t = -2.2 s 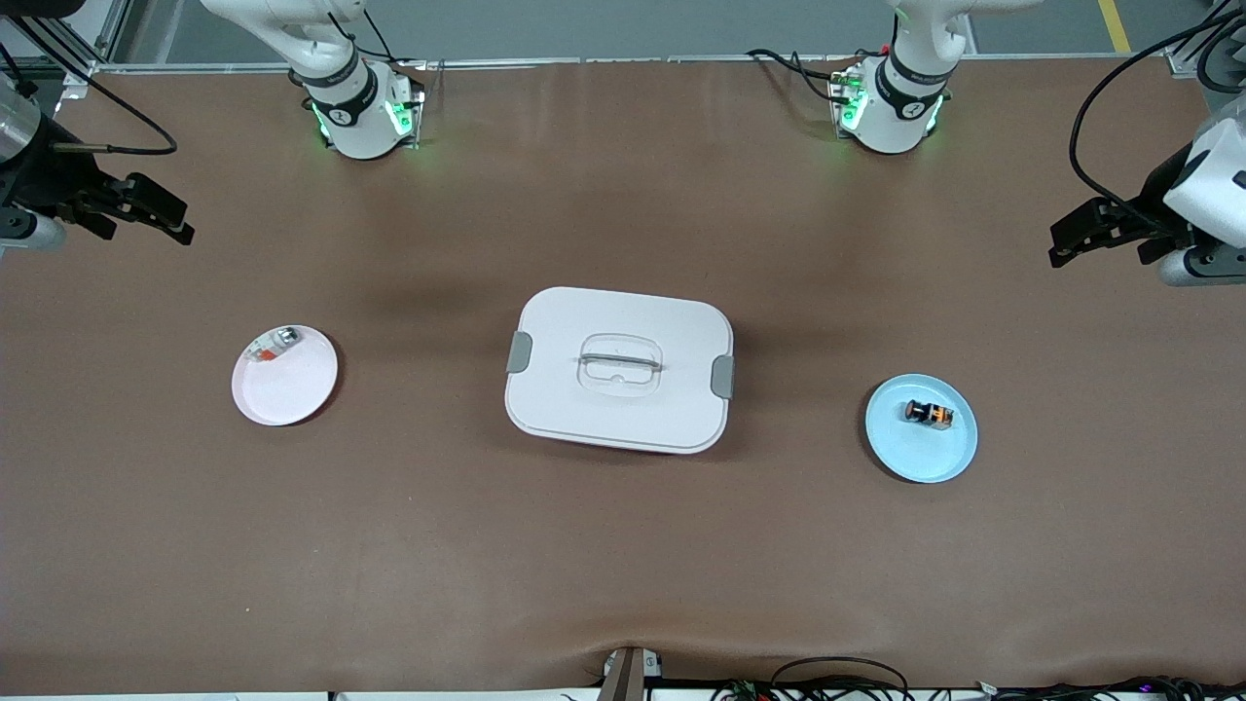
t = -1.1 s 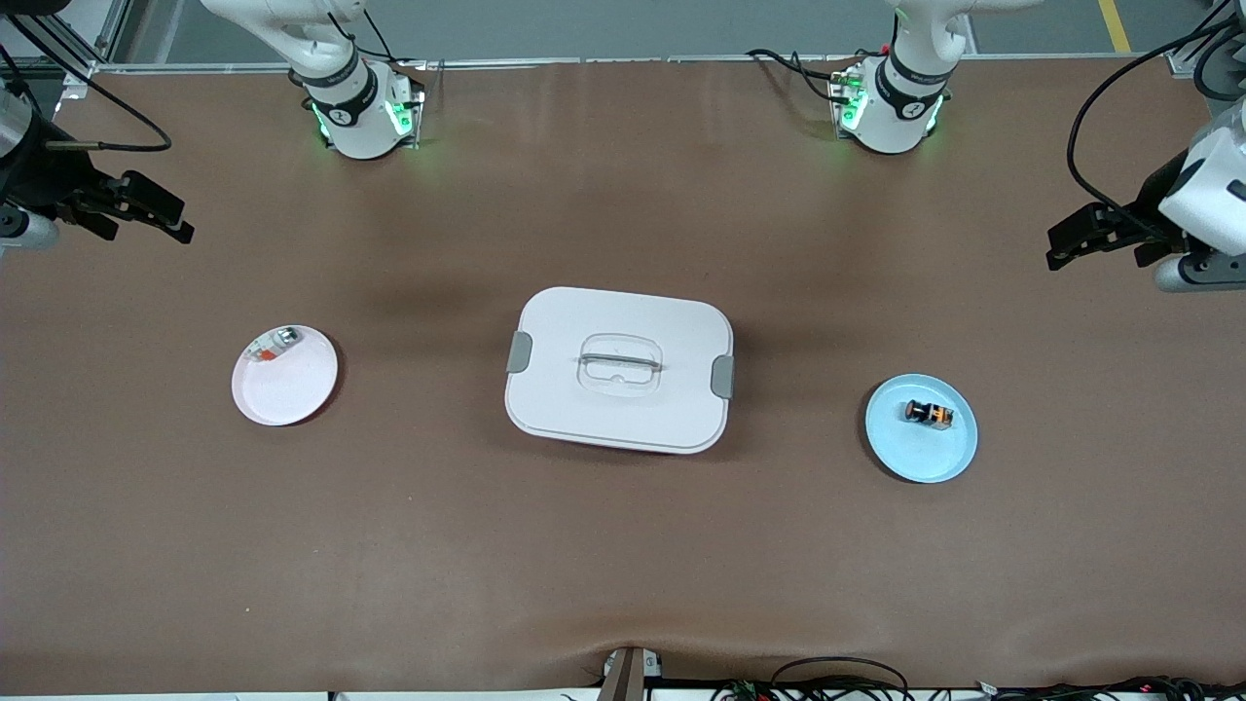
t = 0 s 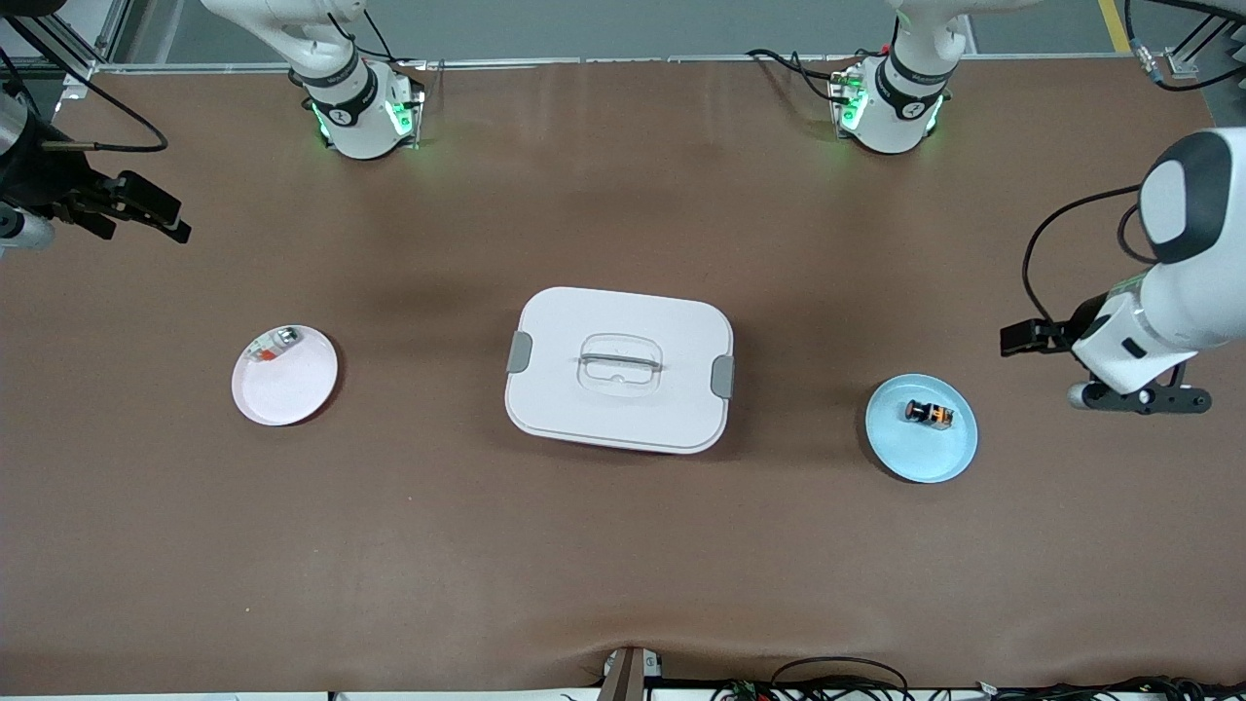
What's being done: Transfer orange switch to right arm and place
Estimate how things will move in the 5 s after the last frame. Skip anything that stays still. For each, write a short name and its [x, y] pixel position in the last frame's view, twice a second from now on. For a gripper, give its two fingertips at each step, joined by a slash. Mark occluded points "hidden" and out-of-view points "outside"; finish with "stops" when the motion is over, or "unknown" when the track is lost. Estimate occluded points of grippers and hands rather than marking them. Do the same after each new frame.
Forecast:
orange and black switch: [929, 415] [929, 415] [929, 415] [929, 415] [929, 415] [929, 415] [929, 415] [929, 415] [931, 414] [942, 404] [966, 367]
robot's left gripper: [1006, 349]/[1074, 352] [978, 385]/[1041, 393] [949, 401]/[1006, 410] [930, 403]/[985, 412] [914, 400]/[967, 410] [911, 406]/[962, 419] [906, 407]/[957, 419] [911, 410]/[949, 419] [913, 413]/[952, 422] [929, 410]/[970, 417] [950, 368]/[994, 374]

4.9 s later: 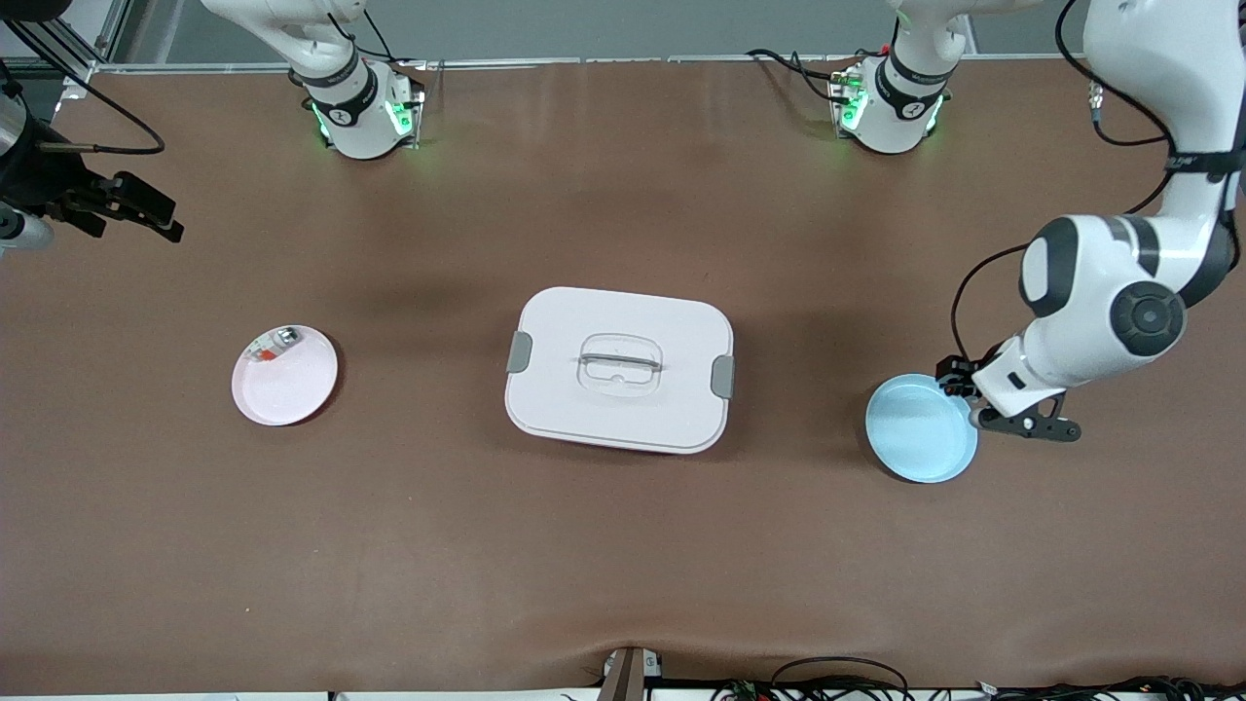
orange and black switch: [960, 382] [969, 325] [923, 296] [842, 293] [753, 297] [672, 274] [594, 256] [562, 249] stops
robot's left gripper: [945, 382]/[989, 388] [963, 314]/[1009, 319] [900, 296]/[948, 290] [825, 297]/[869, 280] [735, 309]/[767, 277] [650, 311]/[661, 262] [576, 293]/[582, 242] [541, 285]/[548, 237] stops
robot's right gripper: [106, 231]/[177, 236] [99, 230]/[171, 235] [114, 227]/[185, 231] [148, 277]/[213, 280] [152, 280]/[216, 281] [252, 294]/[297, 287] [370, 294]/[405, 280] [463, 292]/[497, 272] [496, 287]/[534, 263] [507, 278]/[546, 252] [525, 269]/[565, 239]

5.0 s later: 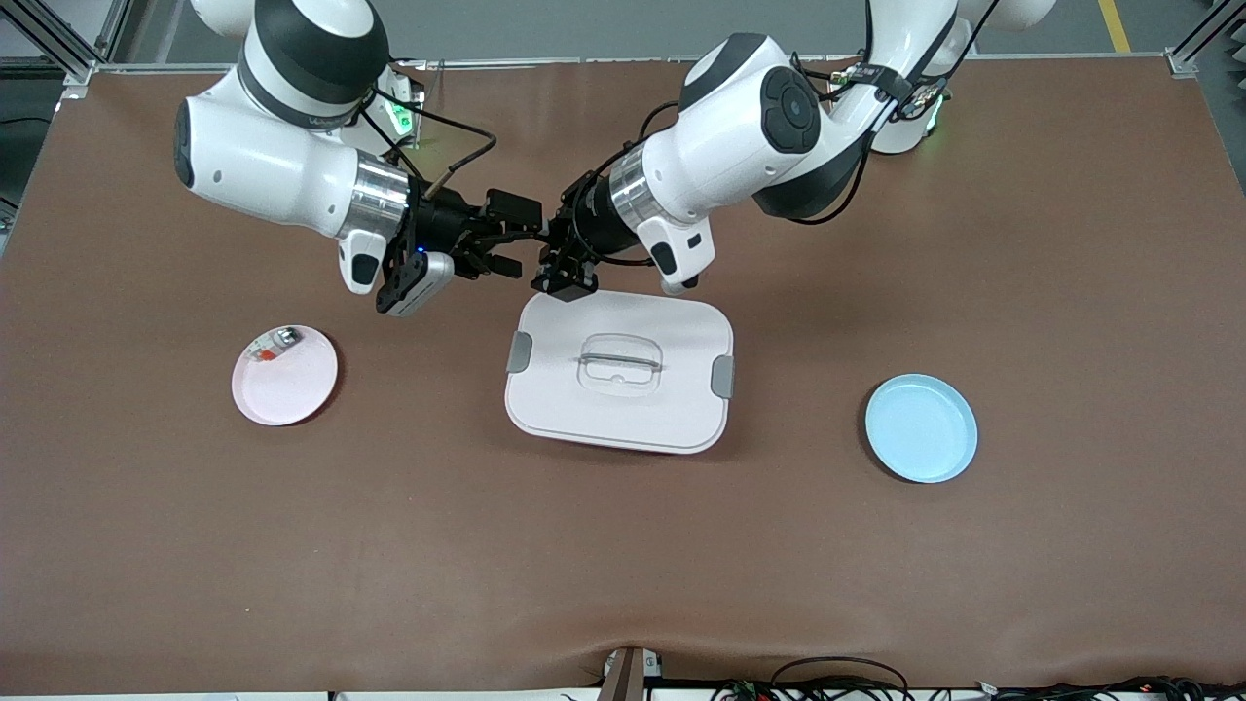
orange and black switch: [553, 245] [555, 247] [555, 249] [555, 251] [555, 255] [534, 283] [447, 305] [373, 317] [332, 326] [291, 336] [259, 348]
robot's left gripper: [536, 284]/[543, 236] [538, 286]/[545, 238] [539, 288]/[546, 240] [540, 289]/[546, 241] [541, 294]/[549, 234] [546, 299]/[553, 235] [595, 310]/[602, 248] [685, 283]/[712, 245] [805, 304]/[844, 280] [956, 315]/[1011, 304] [1105, 306]/[1174, 298]
robot's right gripper: [524, 269]/[564, 239] [534, 268]/[570, 240] [550, 266]/[581, 241] [558, 264]/[577, 250] [559, 263]/[578, 249] [532, 277]/[551, 260] [441, 302]/[459, 282] [359, 319]/[375, 296] [320, 324]/[333, 300] [275, 346]/[284, 322] [244, 357]/[252, 334]

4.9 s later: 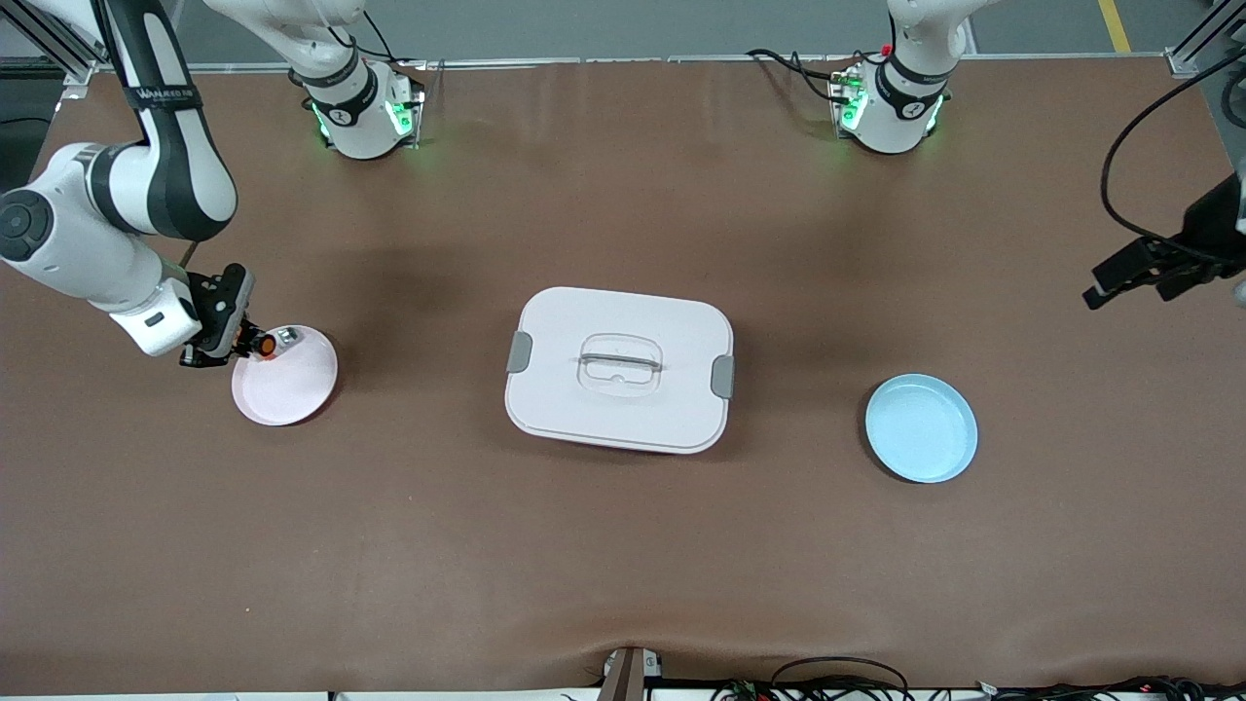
orange and black switch: [255, 345] [271, 358] [277, 362] [283, 366] [289, 371] stops
robot's left gripper: [1089, 304]/[1156, 296] [1128, 319]/[1199, 310] [1091, 330]/[1168, 327] [1105, 311]/[1184, 308] [1089, 275]/[1168, 274] [1087, 255]/[1168, 253] [1076, 263]/[1155, 261] [1072, 267]/[1150, 266] stops
robot's right gripper: [242, 353]/[251, 330] [259, 371]/[265, 348] [267, 374]/[272, 352] [274, 373]/[280, 352] [278, 381]/[284, 360] [279, 387]/[285, 366] [284, 384]/[289, 363] [284, 384]/[289, 363] [276, 397]/[287, 353] [266, 394]/[279, 346] [260, 371]/[280, 326]

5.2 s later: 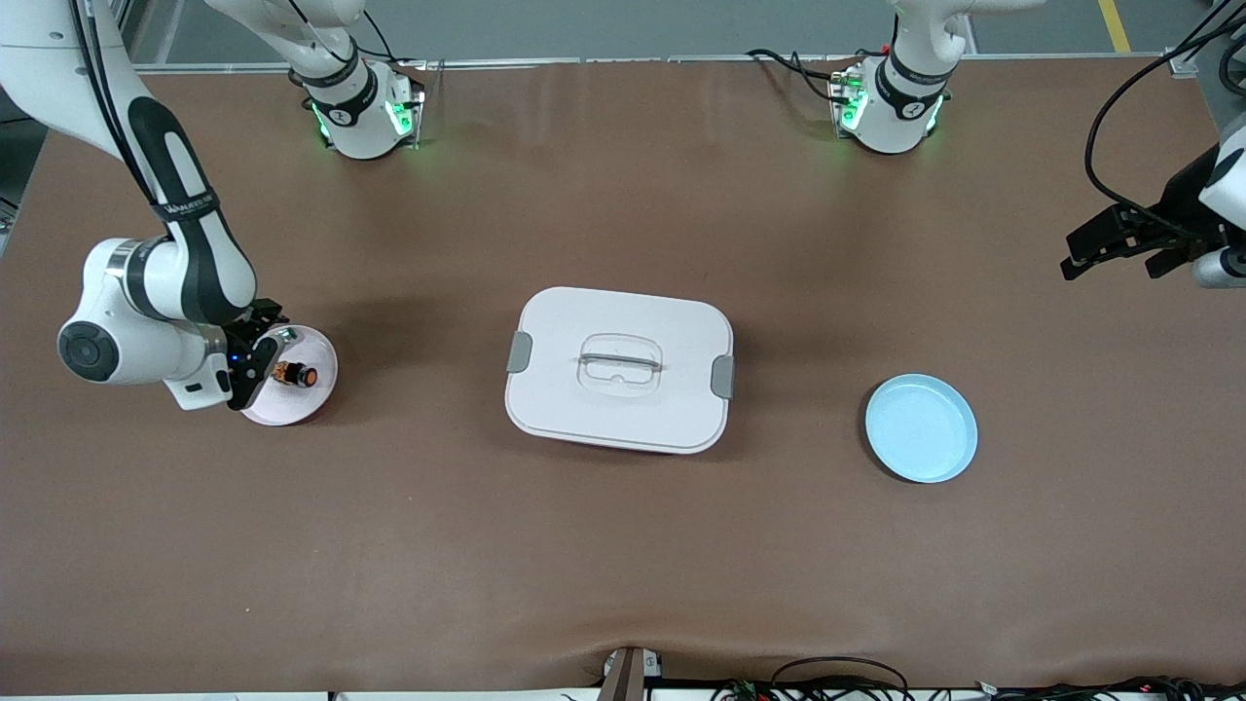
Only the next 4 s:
robot's left gripper: [1067, 274]/[1145, 272] [1065, 273]/[1143, 272] [1059, 273]/[1138, 272] [1061, 273]/[1140, 272] [1067, 272]/[1147, 271] [1067, 271]/[1147, 270] [1054, 248]/[1132, 247] stops
robot's right gripper: [257, 363]/[281, 319] [243, 356]/[276, 315] [244, 327]/[294, 302] [219, 299]/[281, 283] [150, 284]/[222, 277] [82, 265]/[156, 265] [87, 251]/[159, 254] [94, 248]/[164, 251] [104, 252]/[175, 253]

